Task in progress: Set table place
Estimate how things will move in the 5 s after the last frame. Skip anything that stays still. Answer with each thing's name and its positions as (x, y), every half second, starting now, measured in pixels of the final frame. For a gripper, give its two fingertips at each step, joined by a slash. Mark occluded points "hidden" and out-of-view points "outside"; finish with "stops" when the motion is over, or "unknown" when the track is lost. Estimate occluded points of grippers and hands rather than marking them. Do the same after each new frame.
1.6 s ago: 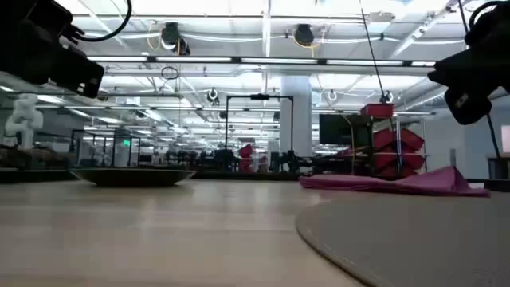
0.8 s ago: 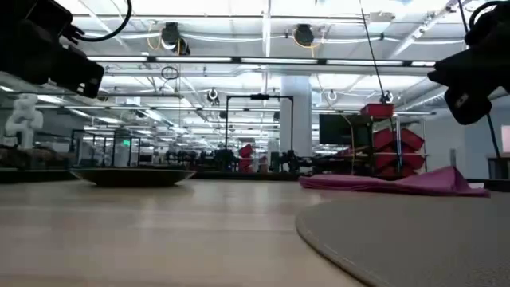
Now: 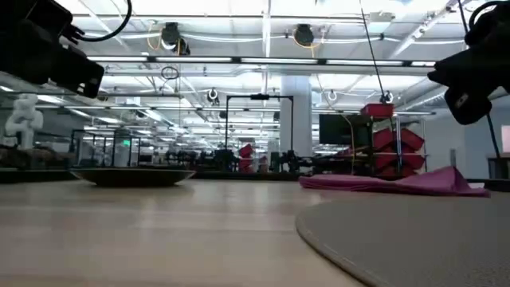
left gripper: (99, 72)/(102, 72) (99, 72)/(102, 72) (99, 72)/(102, 72) (99, 72)/(102, 72) (105, 73)/(108, 73) (111, 75)/(114, 75) (116, 75)/(120, 75) (121, 75)/(125, 75) (126, 21)/(129, 21) outside outside
right gripper: (428, 76)/(431, 77) (428, 76)/(431, 77) (428, 76)/(431, 77) (428, 76)/(431, 77) (426, 77)/(429, 78) (424, 78)/(427, 79) (424, 72)/(427, 73) (424, 65)/(427, 66) (422, 12)/(425, 13) outside outside

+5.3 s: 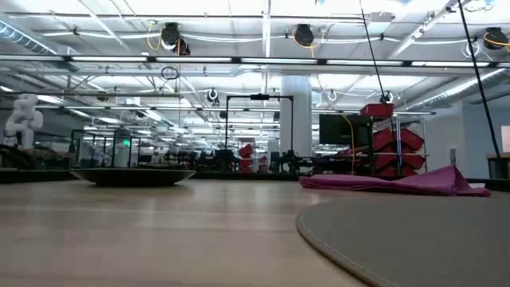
clear glass with cutlery: hidden hidden hidden hidden hidden (84, 97) (147, 109) (226, 124) (230, 129) (235, 134) (236, 139)
left gripper: outside outside outside outside outside (108, 73)/(118, 73) (158, 87)/(166, 88) (220, 104)/(227, 106) (226, 108)/(232, 110) (232, 113)/(237, 114) (234, 118)/(238, 118)

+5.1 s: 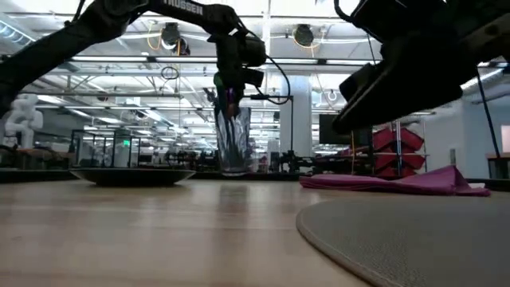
clear glass with cutlery: (233, 140) (213, 140) (204, 140) (198, 144) stops
left gripper: (230, 118)/(235, 118) (210, 120)/(215, 120) (202, 120)/(207, 120) (198, 125)/(203, 125) (198, 125)/(203, 125) (198, 125)/(203, 124) (197, 121)/(203, 119) (197, 115)/(201, 113) (202, 105)/(206, 103) (223, 66)/(226, 67) (249, 73)/(253, 72)
right gripper: (332, 127)/(339, 131) (326, 121)/(332, 124) (326, 117)/(332, 120) (326, 116)/(332, 120) (327, 116)/(333, 120) (328, 116)/(334, 120) (328, 116)/(334, 120) (328, 116)/(334, 120) (330, 121)/(337, 125) (343, 147)/(352, 150) (472, 193)/(499, 191)

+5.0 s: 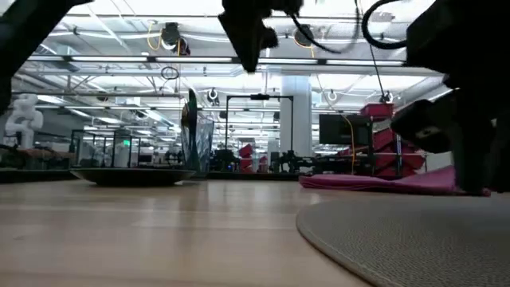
round grey leather placemat: (466, 235) (466, 235) (466, 235) (465, 235) (450, 237) (403, 240) (422, 235) stops
left gripper: (249, 73)/(253, 72) (278, 151)/(284, 151) (364, 152)/(371, 152) (369, 194)/(377, 193) (358, 212)/(366, 212) (308, 205)/(315, 206) (353, 197)/(359, 198) (383, 176)/(388, 177) (399, 132)/(404, 132) (359, 129)/(364, 129) (356, 146)/(361, 146)
right gripper: (472, 193)/(499, 191) outside outside outside outside outside (508, 208)/(508, 208) (496, 210)/(508, 209) (488, 212)/(508, 210) (474, 204)/(493, 202) (451, 177)/(458, 177)

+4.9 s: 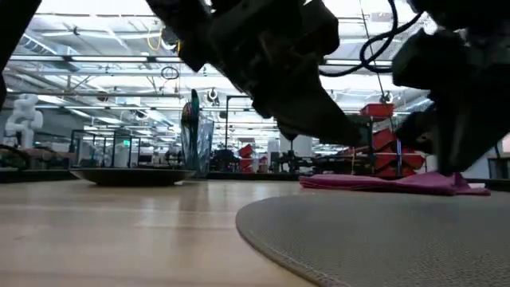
round grey leather placemat: (419, 234) (416, 234) (392, 238) (339, 234) (323, 228) (305, 229) (287, 232) (268, 235) (255, 235) stops
left gripper: (359, 143)/(364, 143) (343, 158)/(347, 158) (325, 163)/(330, 163) (248, 130)/(252, 130) (214, 136)/(218, 135) (207, 140)/(211, 140) (203, 143)/(207, 142) (199, 145)/(203, 144) (195, 149)/(199, 148) (174, 155)/(178, 154) (123, 138)/(128, 136)
right gripper: (443, 174)/(452, 173) (480, 192)/(484, 191) (508, 206)/(508, 206) (432, 201)/(440, 201) (356, 177)/(364, 178) (345, 179)/(353, 179) (349, 188)/(357, 188) (353, 197)/(362, 197) (329, 186)/(336, 186) (292, 154)/(297, 154) (262, 131)/(266, 132)

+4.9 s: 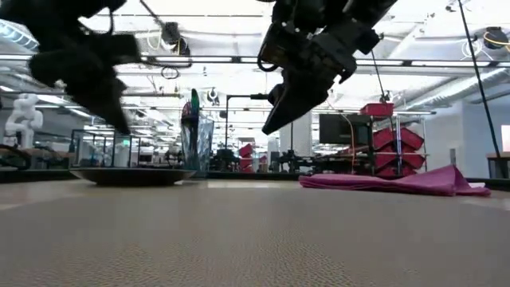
dark round plate: (133, 176) (133, 176) (133, 176) (135, 174) (141, 168) (154, 160) (174, 134) (201, 132) (230, 136) (258, 152) (285, 170)
left gripper: (125, 134)/(129, 133) (116, 152)/(122, 147) (106, 171)/(114, 161) (105, 179)/(115, 166) (117, 173)/(128, 160) (126, 161)/(137, 152) (135, 132)/(145, 122) (148, 133)/(157, 123) (161, 142)/(171, 132) (173, 162)/(184, 150) (186, 185)/(197, 170)
right gripper: (263, 132)/(267, 133) (258, 127)/(262, 129) (253, 122)/(257, 124) (249, 119)/(253, 120) (248, 117)/(252, 118) (253, 122)/(257, 124) (268, 143)/(273, 145) (299, 136)/(303, 138) (333, 122)/(337, 125) (337, 116)/(341, 118) (333, 111)/(337, 113)

